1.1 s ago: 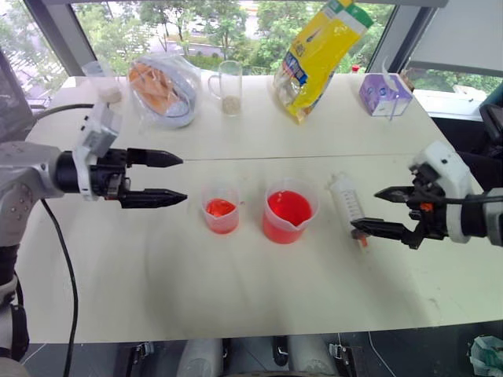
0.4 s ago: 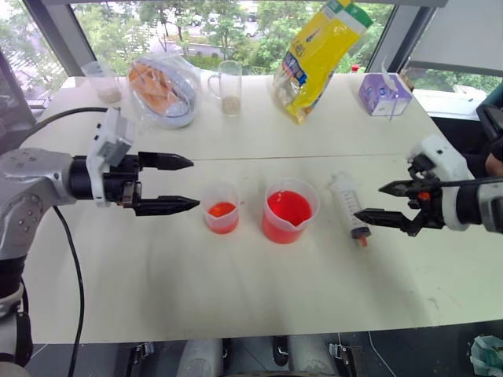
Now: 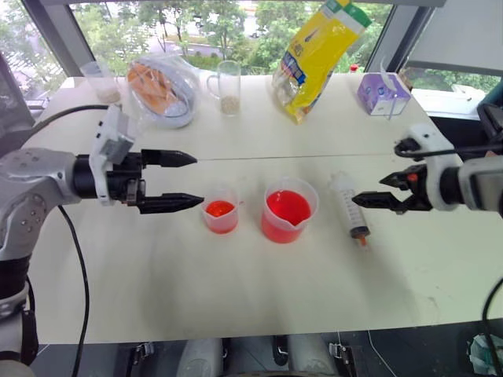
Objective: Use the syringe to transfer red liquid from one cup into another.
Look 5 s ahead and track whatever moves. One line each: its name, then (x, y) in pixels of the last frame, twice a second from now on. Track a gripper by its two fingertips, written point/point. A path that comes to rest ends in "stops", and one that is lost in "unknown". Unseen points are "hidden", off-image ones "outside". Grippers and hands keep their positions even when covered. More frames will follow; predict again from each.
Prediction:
large clear syringe with orange tip: (351, 209) (351, 209) (351, 193) (351, 127) (308, 122) (288, 173) (287, 176) (287, 177) (288, 175) (289, 170) (289, 167)
left gripper: (197, 161)/(204, 200) (203, 163)/(211, 200) (200, 156)/(210, 194) (207, 131)/(215, 170) (228, 117)/(231, 156) (263, 109)/(266, 148) (284, 126)/(289, 157) (287, 135)/(292, 146) (289, 134)/(294, 142) (291, 125)/(297, 133) (290, 115)/(295, 126)
right gripper: (351, 200)/(379, 181) (333, 203)/(346, 197) (334, 194)/(345, 188) (332, 132)/(350, 123) (288, 130)/(313, 119) (271, 178)/(293, 165) (271, 182)/(293, 168) (271, 184)/(293, 170) (273, 183)/(294, 169) stops

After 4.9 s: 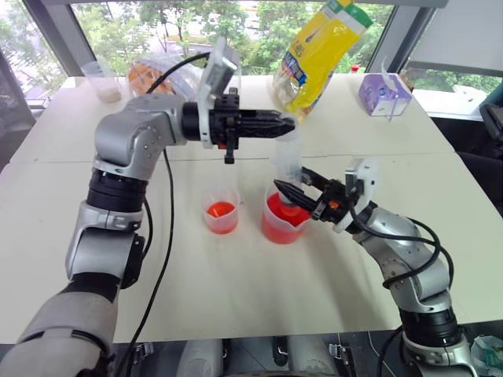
large clear syringe with orange tip: (289, 168) (288, 163) (270, 126) (227, 113) (214, 143) (208, 158) (206, 163) (205, 166) (210, 143) (262, 75) (366, 123)
left gripper: (290, 117)/(296, 126) (288, 109)/(292, 126) (225, 65)/(233, 89) (186, 39)/(196, 62) (202, 69)/(210, 95) (210, 99)/(214, 112) (209, 114)/(213, 123) (210, 121)/(212, 129) (209, 100)/(220, 126) (206, 129)/(210, 161) (224, 161)/(219, 199)
right gripper: (273, 181)/(295, 167) (272, 175)/(293, 161) (252, 145)/(276, 129) (210, 136)/(234, 119) (199, 161)/(220, 142) (193, 171)/(213, 152) (190, 173)/(211, 153) (189, 174)/(210, 155) (193, 152)/(216, 135) (243, 82)/(267, 73) (348, 122)/(363, 119)

